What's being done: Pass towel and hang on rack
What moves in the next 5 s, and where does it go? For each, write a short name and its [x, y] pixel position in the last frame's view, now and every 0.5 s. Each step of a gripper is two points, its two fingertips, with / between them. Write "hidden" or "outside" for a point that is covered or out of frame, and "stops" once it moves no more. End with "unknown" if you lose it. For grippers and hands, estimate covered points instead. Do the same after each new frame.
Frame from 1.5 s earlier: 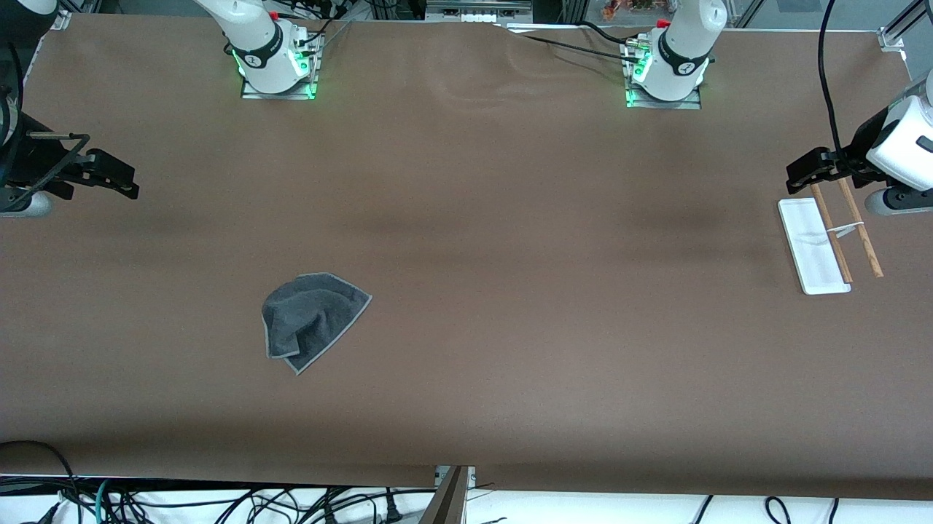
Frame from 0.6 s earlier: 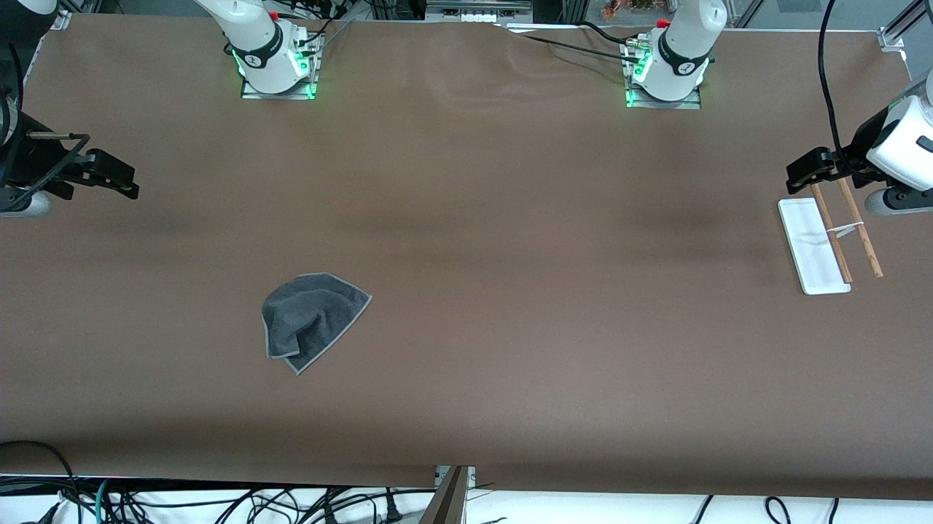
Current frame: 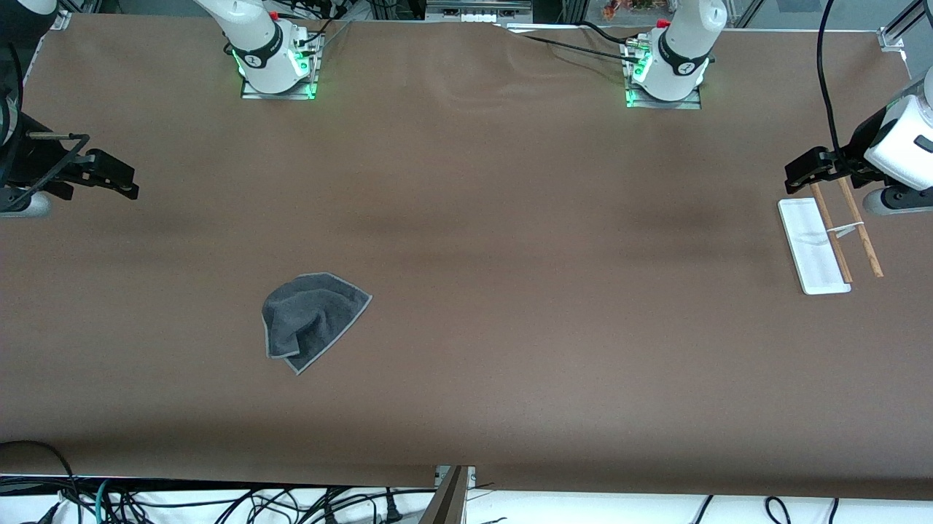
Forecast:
gray towel: [313, 319] [313, 319] [313, 319] [313, 319] [313, 319] [313, 319] [314, 320] [303, 330] [334, 314] [415, 275] [489, 237]
robot's left gripper: [789, 187]/[849, 182] [789, 187]/[849, 182] [789, 187]/[849, 182] [789, 187]/[849, 182] [789, 187]/[849, 182] [789, 187]/[849, 182] [789, 187]/[849, 182] [789, 187]/[849, 182] [789, 187]/[849, 182] [789, 187]/[849, 182] [772, 196]/[829, 192]
robot's right gripper: [73, 194]/[133, 194] [69, 201]/[129, 201] [111, 254]/[165, 253] [184, 320]/[232, 316] [238, 348]/[280, 342] [253, 343]/[292, 337] [273, 337]/[287, 335] [272, 339]/[274, 339] [305, 314]/[306, 314] [414, 262]/[415, 262] [488, 228]/[489, 228]

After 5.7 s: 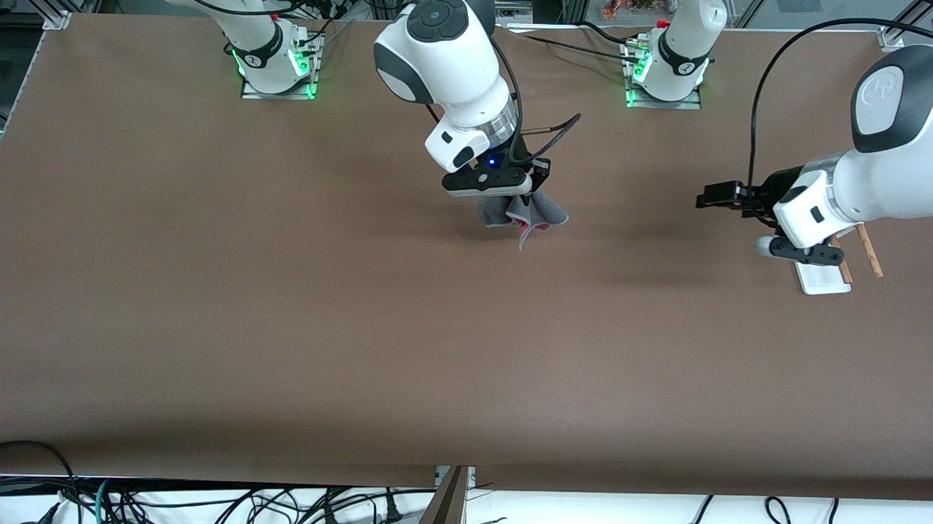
gray towel: [522, 214] [523, 214] [525, 214] [528, 215] [527, 216] [528, 219] [559, 246] [597, 263] [648, 258] [707, 250] [778, 237]
robot's left gripper: [700, 201]/[742, 210] [635, 205]/[664, 233] [581, 197]/[604, 234] [559, 201]/[574, 243] [549, 206]/[560, 238] [554, 224]/[554, 225] [568, 234]/[568, 235] [584, 241]/[585, 242] [650, 251]/[650, 252] [736, 234]/[736, 235] [826, 218]/[826, 219]
robot's right gripper: [523, 204]/[525, 203] [525, 204]/[526, 204] [526, 203]/[527, 203] [529, 205]/[530, 205] [529, 205]/[530, 205] [529, 206]/[530, 206] [525, 207]/[533, 206] [483, 219]/[527, 216] [387, 256]/[439, 252] [245, 285]/[304, 276] [70, 271]/[137, 269]

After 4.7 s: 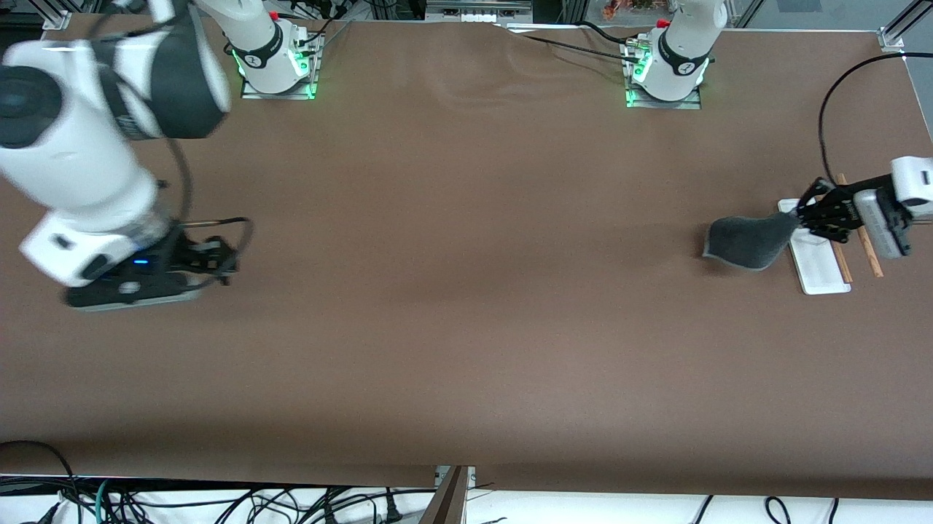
gray towel: [749, 240] [800, 235] [834, 230] [841, 227] stops
robot's left gripper: [778, 222]/[778, 223] [851, 221]/[851, 222] [881, 214]/[882, 215] [883, 215]/[883, 216] [887, 215]/[888, 217] [882, 209]/[888, 221] [907, 204]/[928, 240] [923, 200]/outside outside outside [917, 229]/outside
robot's right gripper: [159, 287]/[222, 280] [16, 252]/[86, 249] [6, 201]/[73, 200] [46, 197]/[110, 192] [50, 196]/[113, 192] [51, 197]/[114, 193] [52, 197]/[115, 193] [67, 198]/[130, 192] stops

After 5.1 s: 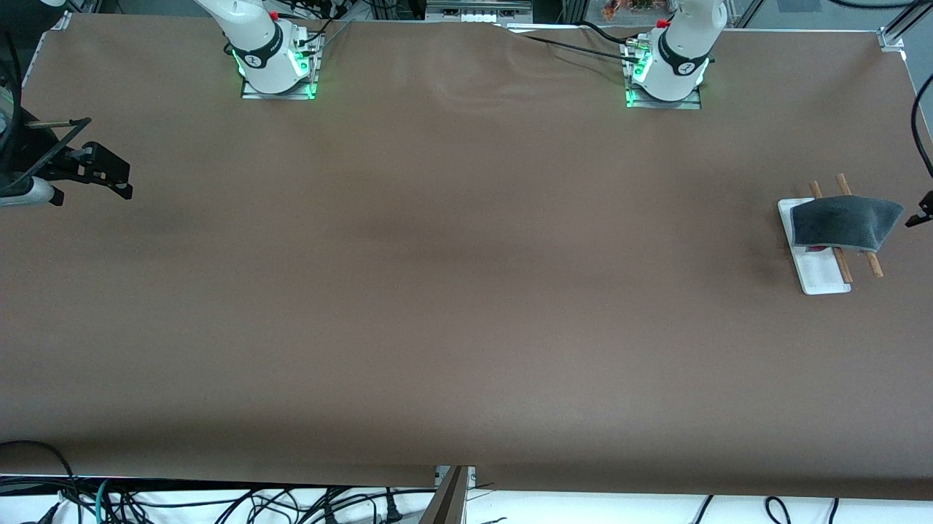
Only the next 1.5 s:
robot's left gripper: [910, 224]/outside [892, 199]/outside [855, 201]/[914, 209] [814, 199]/[868, 200]

